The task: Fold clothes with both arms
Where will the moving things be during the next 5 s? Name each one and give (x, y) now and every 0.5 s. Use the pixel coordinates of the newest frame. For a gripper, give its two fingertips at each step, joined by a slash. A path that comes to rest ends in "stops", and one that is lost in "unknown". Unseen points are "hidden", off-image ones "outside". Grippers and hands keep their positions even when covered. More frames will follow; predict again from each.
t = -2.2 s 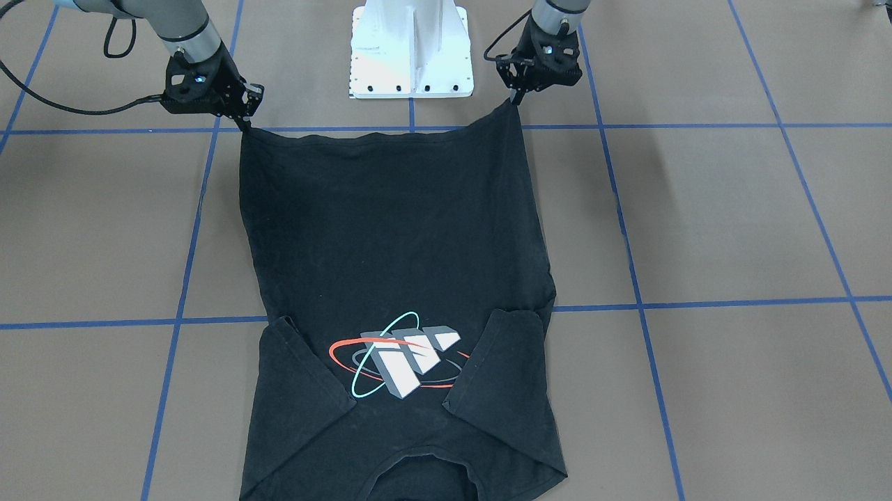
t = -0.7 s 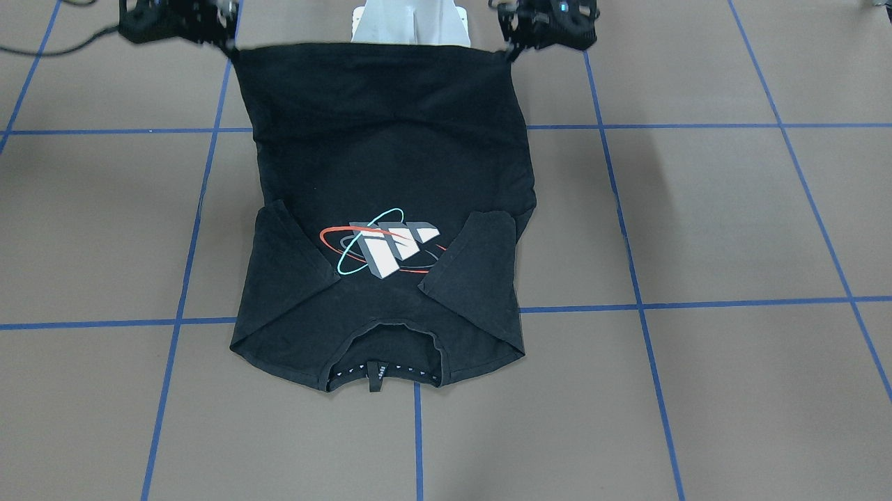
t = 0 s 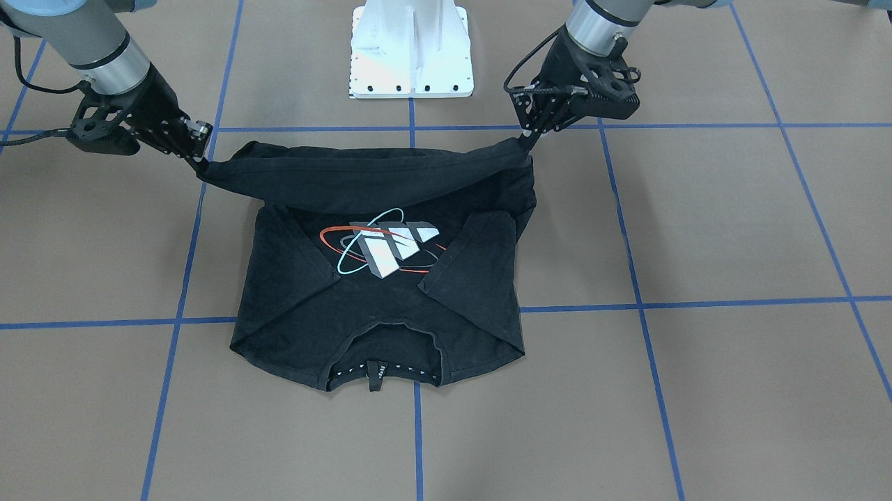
black T-shirt: (381, 260) (379, 266) (378, 272) (382, 275) (385, 279) stops
robot's left gripper: (525, 148)/(524, 148) (529, 190)/(528, 190) (531, 243)/(530, 243) (554, 294)/(553, 294) (558, 315)/(558, 315) (557, 333)/(556, 333) (557, 335)/(555, 335) (562, 331)/(543, 334) (583, 286)/(531, 281) (560, 222)/(513, 210) (543, 193)/(501, 181)
robot's right gripper: (204, 170)/(203, 169) (193, 202)/(193, 202) (204, 244)/(203, 244) (194, 271)/(193, 271) (198, 298)/(197, 298) (194, 306)/(193, 306) (195, 309)/(194, 309) (206, 317)/(191, 312) (217, 316)/(165, 305) (199, 302)/(145, 296) (197, 297)/(142, 292)

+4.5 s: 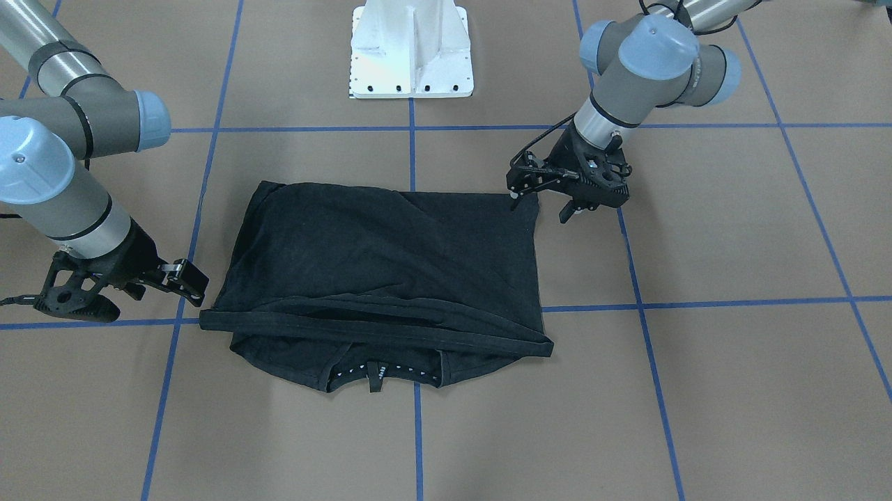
black T-shirt: (386, 283) (386, 283) (386, 283) (386, 283) (386, 283) (389, 285) (399, 291) (409, 297) (421, 312) (435, 340) (442, 353)
robot's left gripper: (559, 221)/(513, 209) (543, 192)/(500, 181) (540, 192)/(501, 183) (538, 194)/(504, 186) (541, 198)/(511, 191) (541, 199)/(516, 194) (528, 197)/(526, 197) (547, 215)/(546, 215) (595, 305)/(593, 305) (600, 418)/(598, 418) (591, 456)/(588, 455)

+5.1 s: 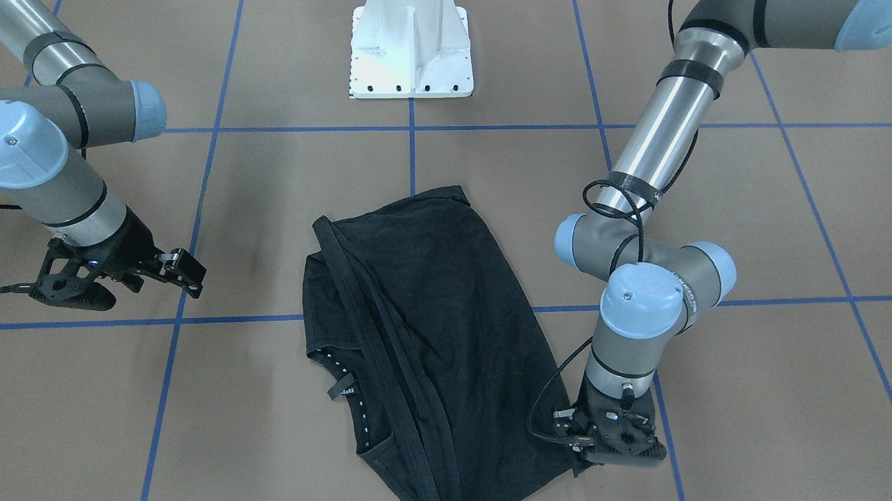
robot's left gripper: (593, 458)/(585, 457) (612, 438)/(554, 426) (617, 364)/(563, 352) (548, 259)/(504, 249) (508, 203)/(470, 201) (485, 186)/(446, 189) (480, 187)/(445, 190) (476, 190)/(443, 193) (467, 194)/(441, 197) (450, 196)/(448, 196) (455, 189)/(453, 189)
robot's right gripper: (197, 293)/(143, 288) (201, 293)/(147, 289) (204, 292)/(150, 288) (204, 292)/(149, 288) (204, 292)/(149, 288) (202, 292)/(148, 288) (202, 292)/(147, 287) (202, 292)/(147, 287) (202, 292)/(147, 287) (203, 292)/(148, 287) (230, 277)/(176, 275)

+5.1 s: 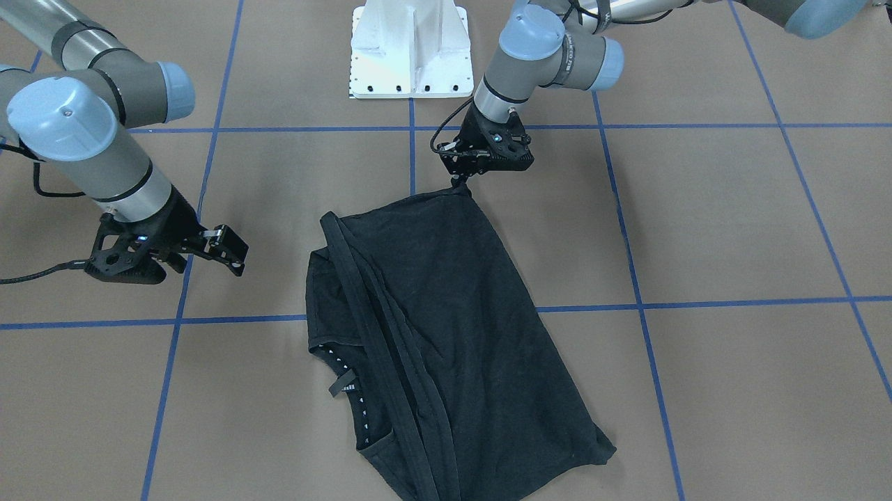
black T-shirt: (445, 354) (458, 335) (467, 323) stops
robot's left gripper: (457, 187)/(455, 187) (493, 164)/(491, 164) (500, 156)/(498, 156) stops
robot's right gripper: (237, 273)/(184, 270) (305, 228)/(256, 226) (349, 200)/(305, 192) (371, 204)/(331, 192) (382, 219)/(342, 206) (383, 216)/(344, 204) (383, 212)/(348, 201) (382, 211)/(348, 201) (382, 210)/(351, 200) (381, 210)/(353, 201) (373, 208)/(363, 205)

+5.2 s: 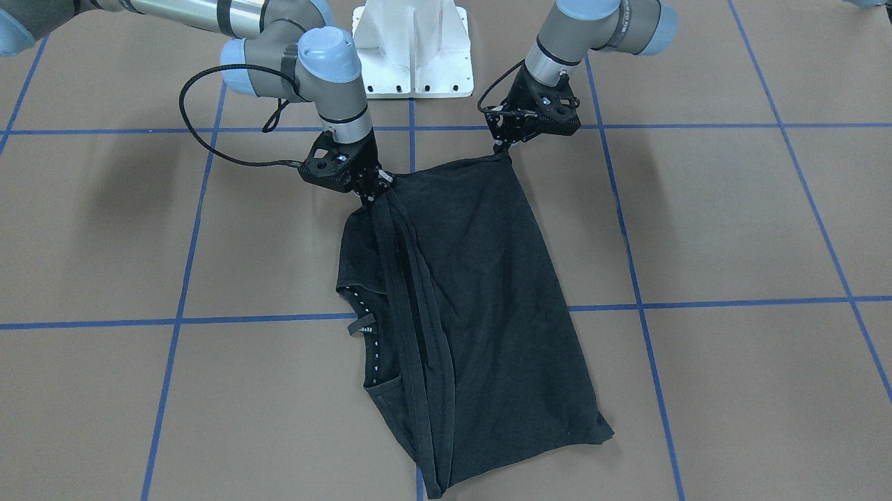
black T-shirt: (467, 323) (455, 290) (443, 258) (431, 226) (422, 213) (422, 239) (424, 269) (424, 274) (424, 279) (423, 283) (422, 287)
robot's left gripper: (499, 154)/(497, 154) (498, 154)/(497, 154) (494, 146)/(492, 146) (494, 104)/(492, 103) (487, 95)/(485, 95) (475, 167)/(473, 167) (497, 226)/(495, 225) (512, 262)/(510, 262) (509, 287)/(507, 287) (510, 301)/(506, 302) (527, 298)/(485, 298)
robot's right gripper: (369, 206)/(368, 206) (370, 204)/(370, 204) (372, 176)/(372, 176) (364, 96)/(364, 96) (344, 92)/(343, 91) (333, 163)/(333, 163) (330, 217)/(330, 217) (331, 268)/(330, 267) (337, 302)/(337, 302) (339, 326)/(339, 325) (350, 337)/(318, 323)

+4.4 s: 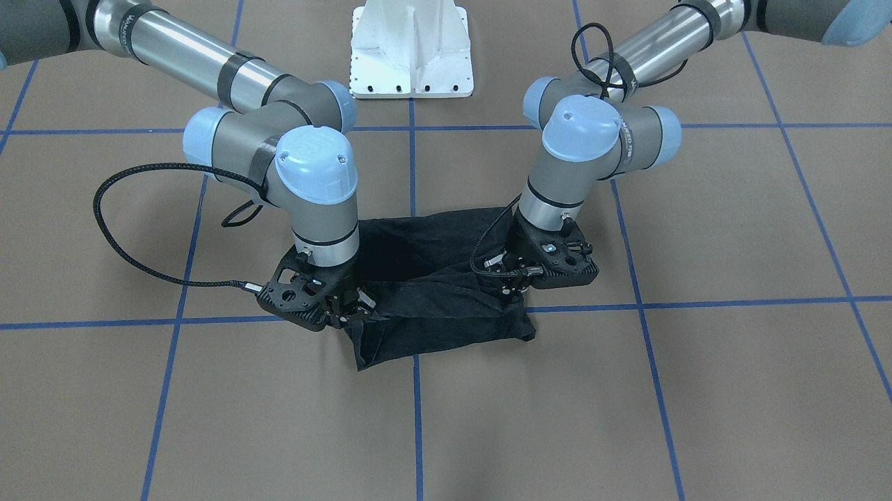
robot's left gripper: (509, 300)/(506, 300) (521, 300)/(492, 301) (537, 285)/(484, 279) (635, 265)/(577, 250) (807, 266)/(738, 246) outside/(839, 225) outside/(870, 208) outside/(885, 197) outside/(891, 186) outside outside
robot's right gripper: (339, 323)/(339, 323) (349, 335)/(324, 324) (339, 339)/(285, 322) (216, 327)/(153, 321) (13, 292)/outside outside outside outside outside stops

